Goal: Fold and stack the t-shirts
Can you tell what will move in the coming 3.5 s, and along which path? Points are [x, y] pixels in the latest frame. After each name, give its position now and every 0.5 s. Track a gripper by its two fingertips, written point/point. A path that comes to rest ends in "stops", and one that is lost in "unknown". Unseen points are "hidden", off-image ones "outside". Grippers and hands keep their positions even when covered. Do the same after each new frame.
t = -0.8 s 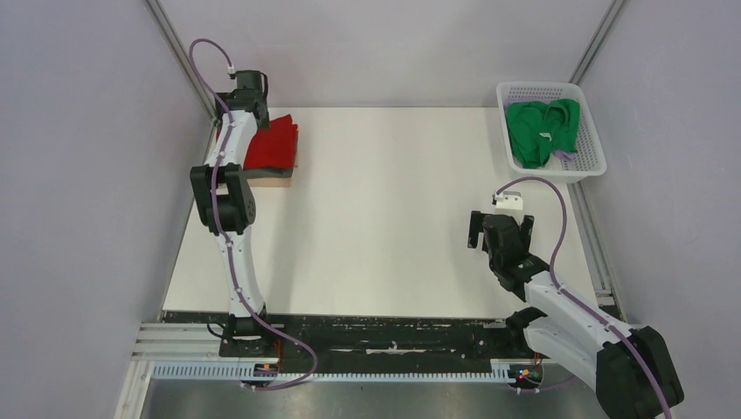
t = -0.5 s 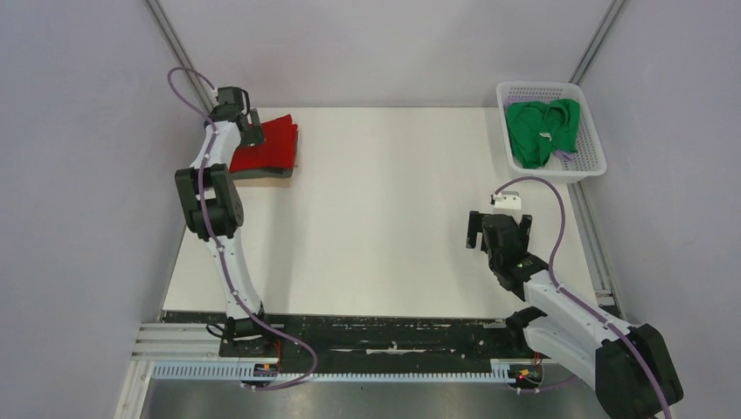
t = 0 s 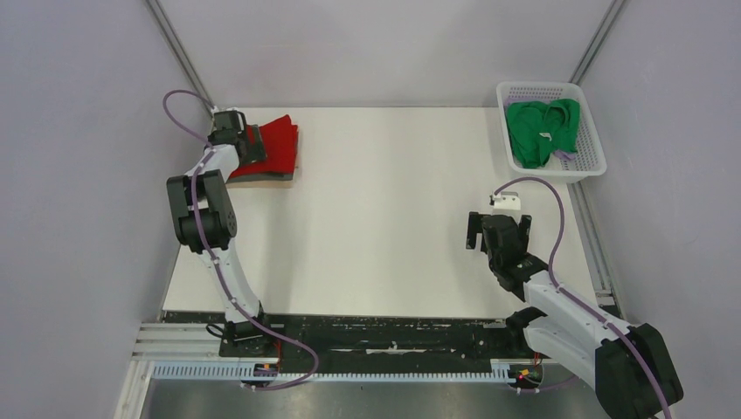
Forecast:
robot's left gripper: [232, 164]/[260, 157] [228, 136]/[257, 127] [250, 165]/[275, 153] [248, 167]/[274, 156] [250, 176]/[275, 164] [233, 131]/[259, 118] [229, 127]/[253, 115] [223, 140]/[244, 125]

